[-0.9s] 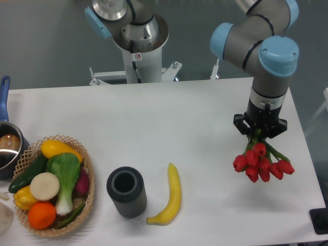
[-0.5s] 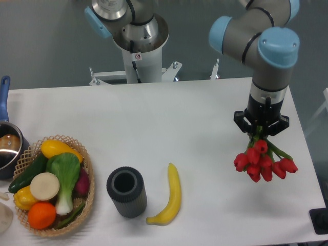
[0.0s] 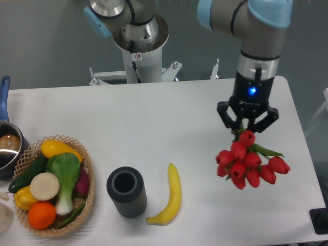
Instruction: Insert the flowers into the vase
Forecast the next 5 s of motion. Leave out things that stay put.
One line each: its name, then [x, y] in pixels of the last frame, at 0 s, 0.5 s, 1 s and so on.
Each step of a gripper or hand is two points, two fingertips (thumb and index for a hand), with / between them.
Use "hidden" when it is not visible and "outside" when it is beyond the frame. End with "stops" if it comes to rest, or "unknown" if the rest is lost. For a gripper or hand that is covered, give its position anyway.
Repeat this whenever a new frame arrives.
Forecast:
red tulip bouquet: [250, 158] [207, 155] [160, 149] [117, 162] [104, 178] [99, 187] [103, 197] [107, 197] [110, 184] [110, 180] [111, 162]
dark grey ribbed vase: [127, 192] [127, 192] [127, 192] [127, 192] [127, 192] [127, 192] [127, 192] [127, 192] [127, 192] [127, 192] [125, 176]
human hand: outside outside outside outside outside outside outside outside outside [133, 230]/[102, 211] [137, 195]/[104, 183]
gripper: [240, 142]/[240, 142] [202, 148]/[202, 148] [151, 141]/[151, 141] [118, 158]/[118, 158] [112, 172]/[112, 172] [103, 179]/[102, 178] [112, 194]/[109, 191] [119, 197]/[107, 184] [134, 188]/[108, 162] [178, 162]/[147, 142] [240, 144]/[205, 137]

